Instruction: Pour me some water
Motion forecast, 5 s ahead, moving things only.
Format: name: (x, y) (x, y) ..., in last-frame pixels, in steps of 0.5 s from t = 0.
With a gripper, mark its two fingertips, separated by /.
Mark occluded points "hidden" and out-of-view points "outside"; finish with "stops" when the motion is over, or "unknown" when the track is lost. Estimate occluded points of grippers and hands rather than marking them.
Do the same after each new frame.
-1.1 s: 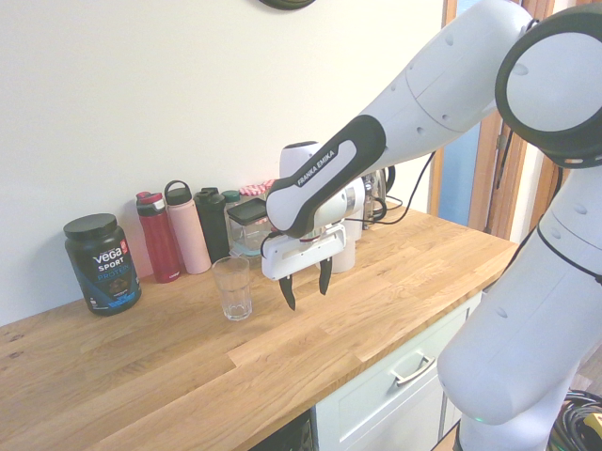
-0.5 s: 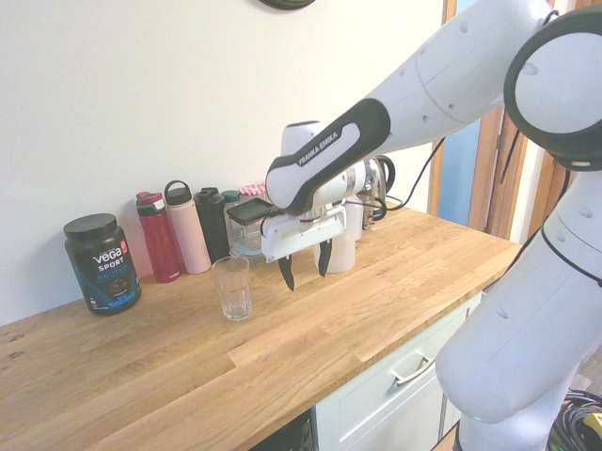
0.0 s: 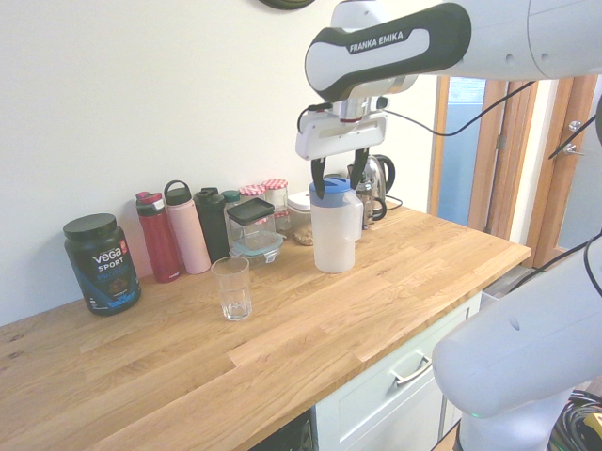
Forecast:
translucent pitcher with blue lid: (335, 225) (335, 225) (335, 225) (335, 225) (334, 226) (334, 219) (330, 206) (304, 221) (285, 229) (277, 232) (279, 237)
white gripper with black fingers: (322, 198)/(353, 190) (350, 199)/(377, 191) (346, 210)/(369, 200) (344, 218)/(362, 206) (347, 220)/(359, 210) (351, 212)/(357, 207) (350, 197)/(354, 192) (328, 207)/(329, 202) (307, 210)/(307, 204) (290, 210)/(290, 205) (287, 214)/(287, 209)

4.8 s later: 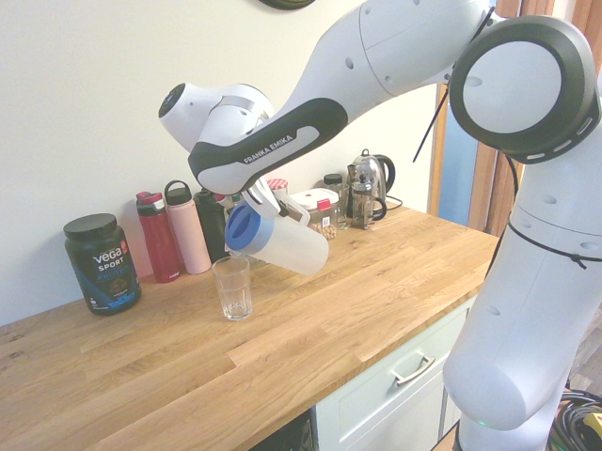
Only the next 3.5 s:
translucent pitcher with blue lid: (277, 238) (280, 235) (281, 236) (293, 223) (322, 213) (340, 217) (339, 217) (344, 222)
white gripper with black fingers: (286, 215)/(286, 210) (288, 213)/(288, 208) (288, 214)/(288, 208) (305, 202)/(307, 197) (341, 195)/(344, 191) (359, 203)/(364, 198) (353, 207)/(361, 201) (358, 212)/(367, 206)

